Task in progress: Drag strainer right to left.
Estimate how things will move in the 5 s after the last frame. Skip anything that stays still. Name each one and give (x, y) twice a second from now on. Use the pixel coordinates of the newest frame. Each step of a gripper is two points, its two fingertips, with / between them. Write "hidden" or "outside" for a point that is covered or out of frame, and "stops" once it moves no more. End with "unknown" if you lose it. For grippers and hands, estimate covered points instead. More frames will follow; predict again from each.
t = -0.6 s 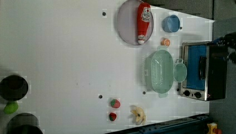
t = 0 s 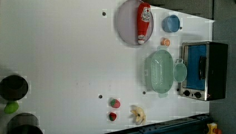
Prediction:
green oval strainer: (159, 71) (159, 71) (159, 71) (159, 71) (157, 72) (151, 72) (146, 71) (136, 70) (127, 69) (117, 68) (106, 68)
black two-finger gripper: outside outside (158, 67)/(163, 82) (155, 61)/(157, 77) (149, 65)/(149, 81) (137, 66)/(139, 82) (138, 62)/(138, 80) (127, 61)/(127, 80) (116, 60)/(117, 79) (105, 59)/(105, 79) (92, 60)/(93, 80)

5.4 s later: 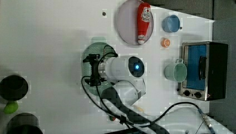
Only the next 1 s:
green oval strainer: (98, 69) (91, 72) (91, 72)
black two-finger gripper: (83, 61)/(84, 81) (76, 63)/(77, 83) (88, 65)/(93, 84)

